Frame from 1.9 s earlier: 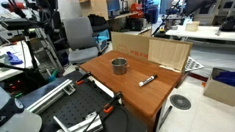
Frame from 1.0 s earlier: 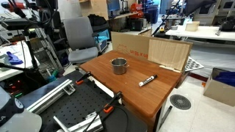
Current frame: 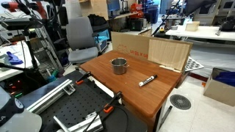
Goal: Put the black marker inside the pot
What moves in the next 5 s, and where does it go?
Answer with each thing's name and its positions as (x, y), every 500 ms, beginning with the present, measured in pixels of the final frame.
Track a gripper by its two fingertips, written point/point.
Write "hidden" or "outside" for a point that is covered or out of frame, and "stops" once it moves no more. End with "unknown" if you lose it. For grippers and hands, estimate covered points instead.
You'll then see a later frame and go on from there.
black and white marker: (148, 80) (148, 80) (148, 80) (148, 80) (148, 80) (148, 80) (148, 80) (148, 80) (148, 80) (147, 79) (147, 75)
gripper: (64, 35)/(57, 31) (84, 31)/(75, 27) (103, 29)/(92, 22) (124, 30)/(110, 21) (146, 39)/(132, 30) (150, 53)/(139, 43) (153, 64)/(143, 54) (154, 77)/(145, 67) (155, 85)/(147, 76) (153, 81)/(151, 78) (154, 79)/(152, 76)

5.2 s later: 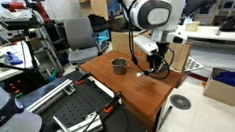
black and white marker: (146, 72) (136, 65) (126, 58) (117, 52) (120, 55) (120, 58) (121, 62) stops
gripper: (154, 74)/(151, 71) (144, 50)/(142, 48) (126, 44)/(124, 42) (125, 50)/(123, 48) (128, 52)/(126, 50) (129, 56)/(127, 54) (129, 61)/(127, 59) (131, 61)/(127, 56) (127, 58)/(121, 51) (116, 41)/(111, 34) (105, 31)/(99, 21)

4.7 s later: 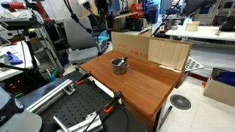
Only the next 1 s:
gripper: (109, 34)/(104, 25) (104, 31)/(99, 22) (104, 31)/(99, 22)

